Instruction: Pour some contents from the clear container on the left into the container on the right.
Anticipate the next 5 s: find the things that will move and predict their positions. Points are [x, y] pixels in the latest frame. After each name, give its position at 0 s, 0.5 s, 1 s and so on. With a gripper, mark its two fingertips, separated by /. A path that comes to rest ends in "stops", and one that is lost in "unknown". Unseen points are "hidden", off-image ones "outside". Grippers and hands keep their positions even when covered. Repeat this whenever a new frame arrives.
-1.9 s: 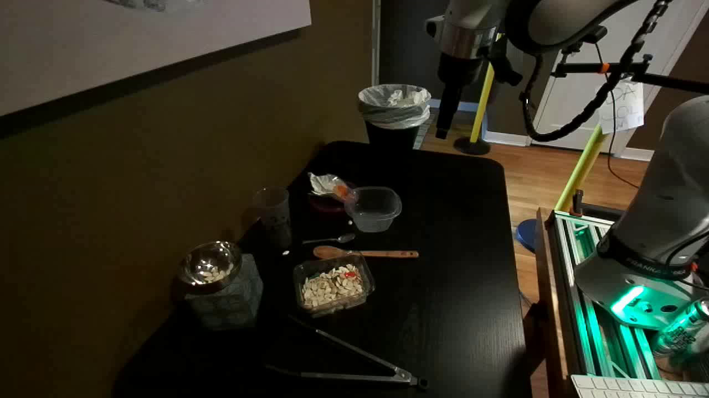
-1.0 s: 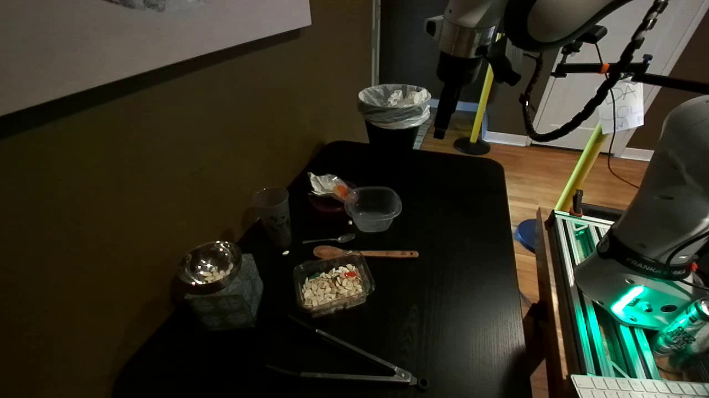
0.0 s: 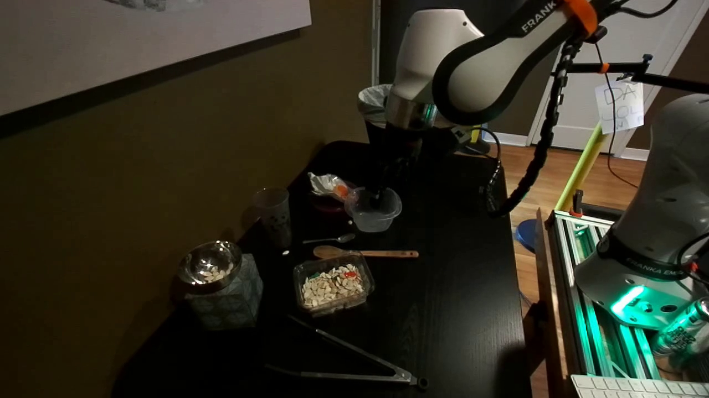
clear rectangular container of seeds: [333, 284] [333, 284] [333, 284] [333, 284] [333, 284] [332, 286] [332, 284] [343, 259] [354, 234] [364, 214] [381, 204]
gripper: [396, 192]/[375, 206] [388, 212]/[359, 215] [391, 252]/[358, 252] [391, 262]/[358, 264] [379, 276]/[364, 278] [373, 283]/[360, 286] [364, 285]/[363, 285] [363, 271]/[363, 271] [375, 237]/[375, 237] [390, 227]/[390, 227] [413, 212]/[413, 212]

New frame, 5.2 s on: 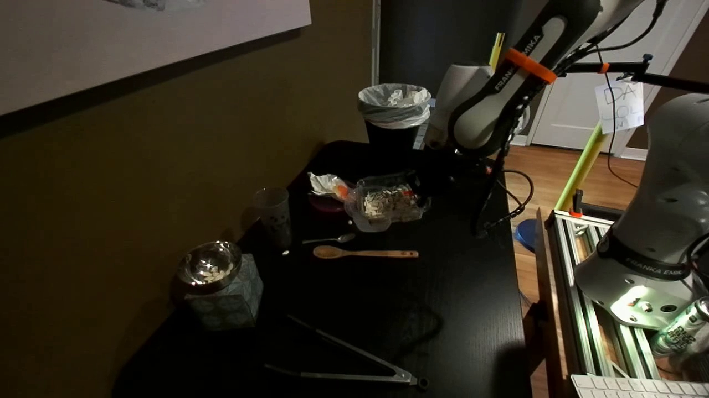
clear rectangular container of seeds: [391, 199] [391, 175] [398, 166] [402, 152] [404, 152] [402, 154] [400, 156] [398, 156] stops
gripper: [421, 205]/[420, 205] [418, 180]/[418, 180] [433, 172]/[433, 172] [433, 143]/[433, 143] [435, 145]/[435, 145] [432, 146]/[432, 146] [429, 146]/[428, 146] [425, 141]/[424, 141] stops

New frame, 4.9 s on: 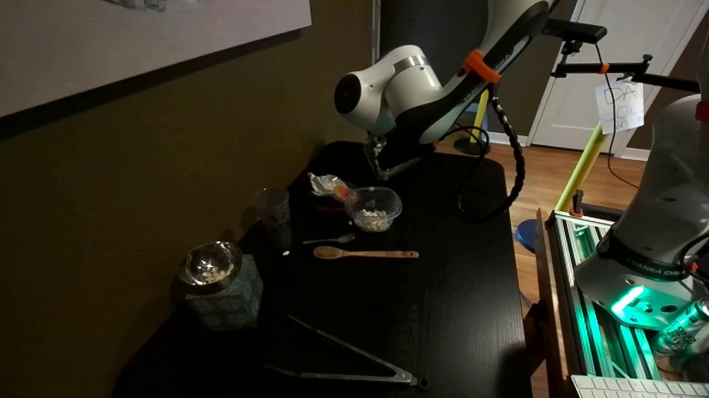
clear rectangular container of seeds: [393, 155] [395, 156] [397, 155] [399, 154] [401, 144] [404, 135] [405, 143] [420, 162] [414, 162] [407, 158] [397, 156]
gripper: [421, 137]/[421, 137] [422, 143]/[422, 143] [422, 153]/[422, 153] [426, 162]/[426, 162] [429, 172]/[429, 172] [425, 150]/[425, 150] [426, 162]/[426, 162] [446, 178]/[446, 178] [434, 176]/[433, 176] [426, 172]/[426, 172] [418, 168]/[418, 168]

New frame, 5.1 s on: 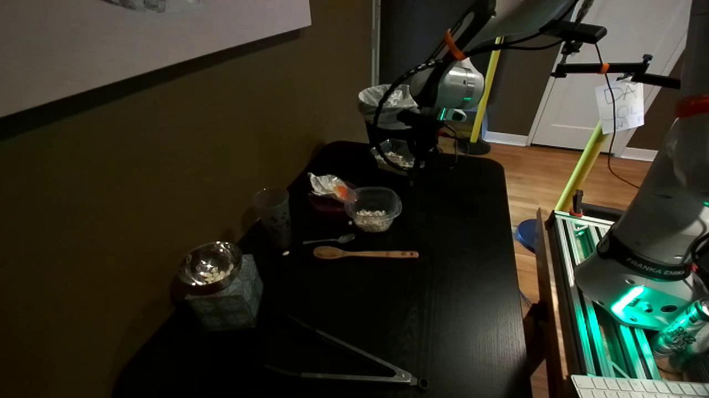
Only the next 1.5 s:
clear rectangular container of seeds: [395, 156] [392, 171] [391, 177] [390, 178]
gripper: [417, 168]/[417, 168] [410, 182]/[410, 182] [418, 183]/[406, 178] unknown

